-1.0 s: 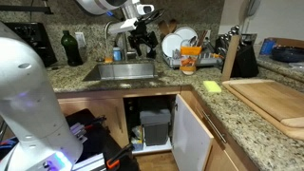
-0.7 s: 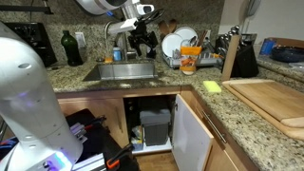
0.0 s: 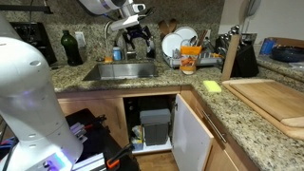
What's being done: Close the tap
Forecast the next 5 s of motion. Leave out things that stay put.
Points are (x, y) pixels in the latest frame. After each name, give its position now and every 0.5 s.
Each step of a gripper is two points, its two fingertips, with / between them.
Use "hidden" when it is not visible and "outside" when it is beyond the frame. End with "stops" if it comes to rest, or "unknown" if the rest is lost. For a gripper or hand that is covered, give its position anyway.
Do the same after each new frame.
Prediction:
gripper: (149, 46)/(135, 49) (148, 45)/(136, 48) (151, 49)/(139, 51) (146, 50)/(135, 53) (145, 50)/(134, 52) (145, 53)/(135, 56) (141, 52)/(132, 55) (141, 55)/(132, 58) stops

